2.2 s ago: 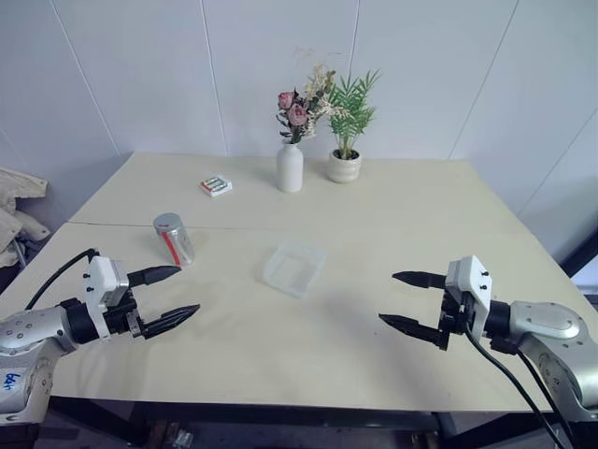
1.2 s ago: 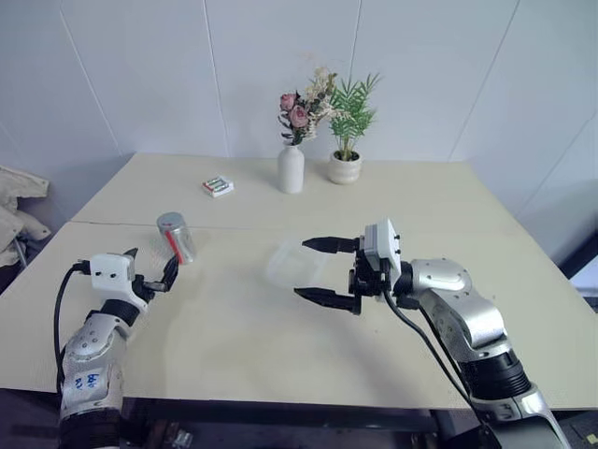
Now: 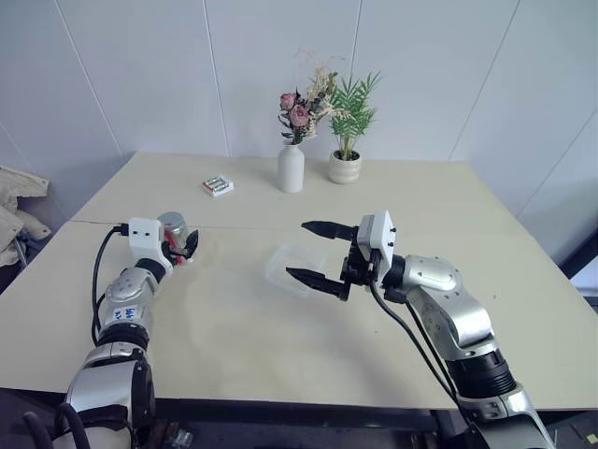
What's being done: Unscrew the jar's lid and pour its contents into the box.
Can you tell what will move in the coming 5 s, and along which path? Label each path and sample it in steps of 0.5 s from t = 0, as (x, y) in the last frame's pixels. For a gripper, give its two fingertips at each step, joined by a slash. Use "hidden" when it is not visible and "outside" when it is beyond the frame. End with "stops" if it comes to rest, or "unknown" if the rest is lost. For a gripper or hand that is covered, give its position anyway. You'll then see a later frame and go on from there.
silver can-shaped jar with red stripe: (177, 239) (185, 234) (234, 247) (273, 272) (281, 280) (284, 283) (288, 297) (292, 309) (292, 308) (290, 302) (289, 301)
round silver lid: (171, 221) (180, 217) (229, 227) (270, 250) (279, 258) (282, 261) (288, 274) (293, 285) (292, 286) (289, 280) (288, 279)
left gripper: (158, 227)/(198, 229) (168, 227)/(195, 230) (222, 238)/(243, 247) (267, 260)/(279, 277) (275, 267)/(285, 286) (279, 269)/(288, 289) (288, 281)/(294, 304) (295, 290)/(298, 316) (295, 289)/(298, 317) (293, 283)/(295, 310) (292, 283)/(294, 310)
right gripper: (301, 224)/(285, 268) (304, 222)/(287, 265) (292, 219)/(275, 263) (280, 222)/(260, 264) (279, 234)/(255, 268) (278, 242)/(258, 271) (278, 258)/(268, 287) (277, 270)/(277, 301) (276, 270)/(282, 308) (274, 262)/(279, 307) (270, 258)/(269, 302)

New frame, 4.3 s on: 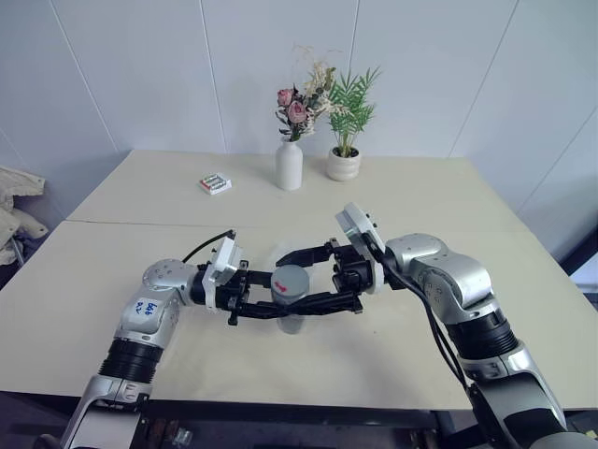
right gripper: (276, 264)/(283, 310) (271, 259)/(273, 304) (267, 255)/(263, 298) (271, 250)/(265, 293) (286, 243)/(280, 284) (301, 237)/(295, 276) (284, 245)/(275, 285) (270, 253)/(257, 291) (272, 255)/(260, 292) (280, 254)/(269, 292) (287, 254)/(277, 292)

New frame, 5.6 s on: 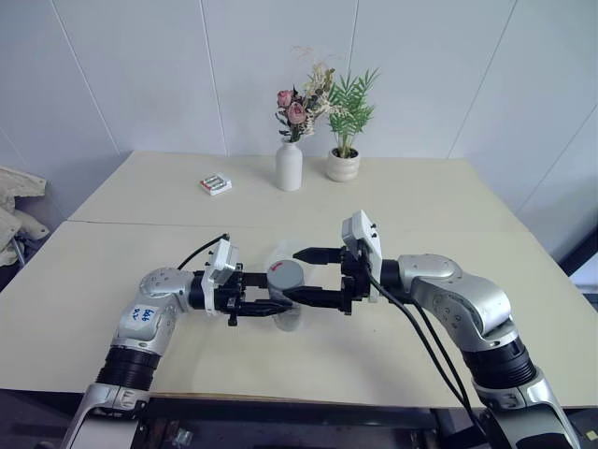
right gripper: (292, 255)/(282, 293) (313, 249)/(301, 281) (319, 253)/(309, 284) (315, 258)/(310, 293) (288, 261)/(282, 299) (279, 262)/(272, 296) (276, 261)/(270, 289) (274, 252)/(268, 280) (274, 257)/(268, 286) (273, 264)/(268, 293) (274, 268)/(268, 297)

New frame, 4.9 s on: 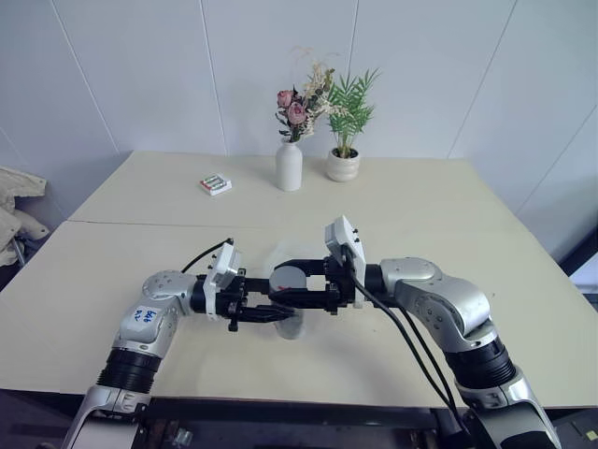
silver can-shaped jar with red stripe: (289, 305) (284, 310) (278, 317) (275, 298) (272, 291) (256, 247) (242, 222) (242, 219) (273, 203) (308, 190) (306, 197)
round silver lid: (288, 281) (318, 259) (356, 233) (426, 283) (420, 285) (418, 286) hidden (426, 285) stops
left gripper: (292, 287)/(295, 313) (289, 293)/(291, 319) (284, 300)/(285, 326) (278, 283)/(283, 308) (274, 276)/(279, 299) (253, 235)/(264, 253) (238, 210)/(252, 227) (240, 207)/(253, 225) (275, 200)/(287, 207) (309, 195)/(322, 192) (307, 194)/(318, 201)
right gripper: (274, 268)/(268, 297) (308, 248)/(298, 271) (350, 224)/(335, 239) (420, 275)/(406, 280) (426, 269)/(400, 280) (382, 248)/(364, 274) (354, 254)/(342, 289) (381, 245)/(366, 283) (392, 238)/(373, 273) (392, 236)/(369, 268) (389, 233)/(365, 262)

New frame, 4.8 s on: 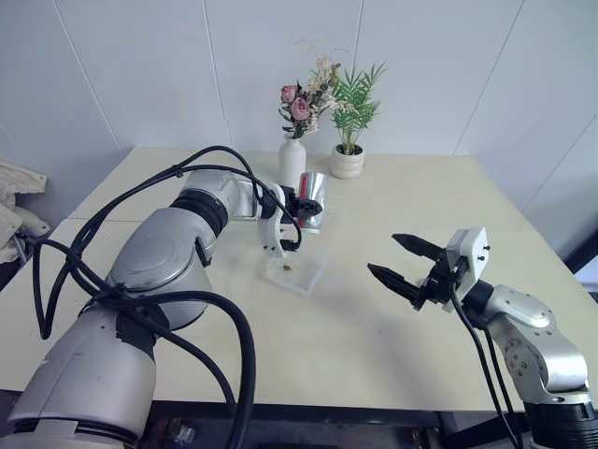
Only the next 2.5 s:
silver can-shaped jar with red stripe: (311, 202) (297, 189) (228, 207) (159, 225) (142, 239) (140, 246)
left gripper: (312, 199)/(323, 209) (299, 185)/(311, 190) (220, 203)/(240, 204) (142, 221)/(168, 219) (121, 235)/(153, 234) (115, 242)/(154, 242)
right gripper: (392, 235)/(367, 265) (386, 230)/(362, 259) (374, 227)/(351, 258) (361, 223)/(341, 257) (353, 224)/(334, 259) (347, 227)/(330, 261)

